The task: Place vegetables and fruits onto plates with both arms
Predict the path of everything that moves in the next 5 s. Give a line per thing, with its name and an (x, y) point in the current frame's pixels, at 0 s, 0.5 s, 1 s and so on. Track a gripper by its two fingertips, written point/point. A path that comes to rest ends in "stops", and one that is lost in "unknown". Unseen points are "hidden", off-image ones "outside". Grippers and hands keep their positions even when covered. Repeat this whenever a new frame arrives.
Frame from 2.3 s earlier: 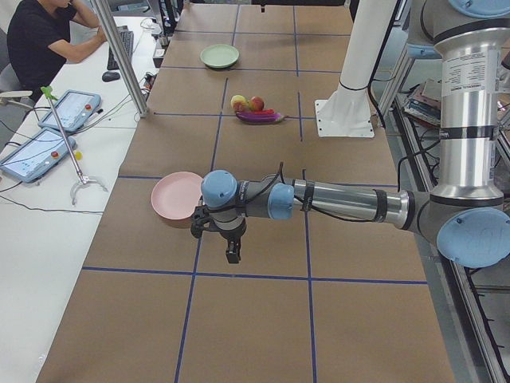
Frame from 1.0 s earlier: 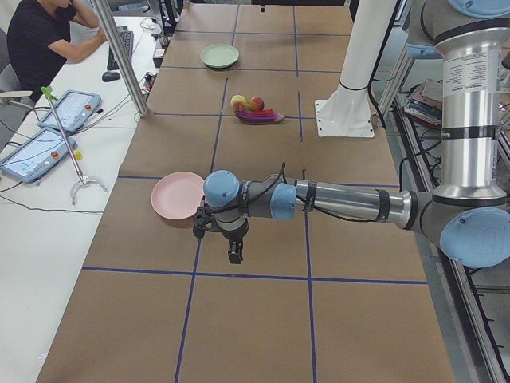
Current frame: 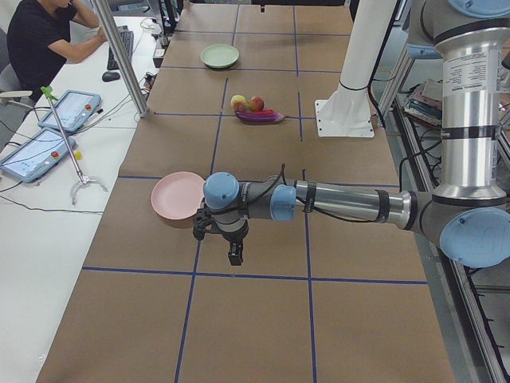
red apple: (256, 104) (256, 104) (256, 104) (256, 104) (256, 104) (256, 104) (256, 104) (256, 104) (256, 103) (254, 89) (252, 74)
robot's left gripper: (239, 261)/(242, 235) (238, 261)/(241, 234) (237, 257)/(240, 230) (231, 251)/(236, 225) (228, 244)/(233, 218) (227, 243)/(234, 217) (230, 240)/(235, 214) (230, 239)/(236, 213) (230, 239)/(236, 213) (228, 234)/(235, 209) (224, 199)/(230, 177)
robot's right gripper: (263, 15)/(262, 9) (262, 15)/(261, 9) (261, 18)/(260, 11) (250, 31)/(251, 26) (245, 54)/(249, 49) (248, 83)/(255, 77) (243, 101)/(253, 95) (247, 106)/(257, 100) (250, 109)/(258, 103) (253, 101)/(260, 97) (252, 79)/(258, 75)

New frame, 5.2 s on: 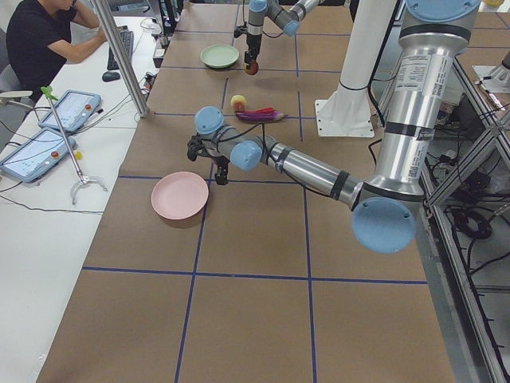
purple eggplant: (260, 117) (260, 117) (260, 117) (259, 117) (258, 117) (248, 121) (218, 134) (188, 146) (169, 172) (162, 189) (165, 192)
red apple: (251, 68) (242, 56) (232, 44) (230, 45) (229, 49) stops
robot's left gripper: (226, 178)/(231, 158) (241, 141)/(244, 122) (259, 124)/(262, 109) (268, 123)/(270, 109) (269, 124)/(271, 113) (262, 121)/(263, 116) (238, 119)/(238, 114) (204, 144)/(204, 139) (175, 183)/(176, 178) (172, 193)/(174, 185) (171, 194)/(176, 178)
robot's right gripper: (246, 69)/(251, 64) (233, 51)/(236, 44) (228, 47)/(231, 39) (226, 47)/(229, 38) (223, 47)/(227, 38) (222, 47)/(226, 39) (222, 58)/(228, 50) (233, 80)/(241, 75) (237, 92)/(246, 86) (232, 100)/(242, 94) (233, 106)/(243, 99)

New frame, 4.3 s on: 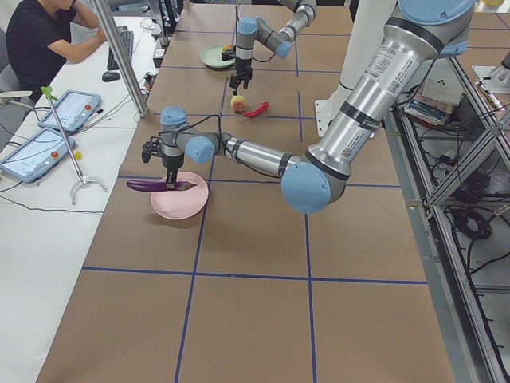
red chili pepper: (257, 111) (257, 111) (257, 111) (257, 111) (257, 111) (257, 111) (256, 111) (254, 110) (253, 110) (226, 124) (190, 142)
yellow peach: (238, 103) (238, 103) (239, 103) (233, 88) (224, 70) (216, 51) (216, 47) (219, 47) stops
robot's left gripper: (172, 191)/(173, 186) (172, 194)/(175, 181) (171, 191)/(176, 175) (198, 160)/(199, 143) (241, 126)/(234, 111) (260, 111)/(251, 97) (267, 112)/(258, 100) (266, 113)/(257, 102) (261, 112)/(258, 107) (237, 115)/(234, 111) (194, 152)/(194, 148)
robot's right gripper: (234, 97)/(244, 91) (233, 104)/(243, 97) (234, 107)/(243, 101) (233, 101)/(240, 96) (220, 71)/(226, 65) (212, 54)/(217, 47) (212, 53)/(216, 45) (211, 53)/(216, 43) (211, 53)/(216, 44) (212, 50)/(217, 42) (220, 45)/(225, 38)

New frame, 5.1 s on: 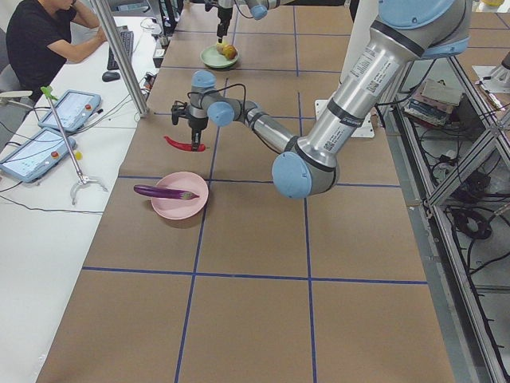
red chili pepper: (184, 145) (180, 159) (177, 173) (173, 186) hidden hidden hidden (173, 187) stops
robot's left gripper: (187, 159)/(188, 155) (173, 186)/(176, 181) (172, 190)/(178, 175) (183, 203)/(191, 185) (178, 231)/(190, 209) (202, 267)/(213, 241) (224, 277)/(233, 250) (222, 277)/(232, 251) (217, 269)/(228, 243) (208, 255)/(221, 230) (200, 245)/(215, 222)
robot's right gripper: (221, 44)/(226, 37) (224, 43)/(229, 37) (230, 41)/(234, 35) (236, 29)/(240, 23) (248, 17)/(249, 11) (256, 15)/(255, 8) (256, 14)/(255, 7) (256, 15)/(255, 9) stops

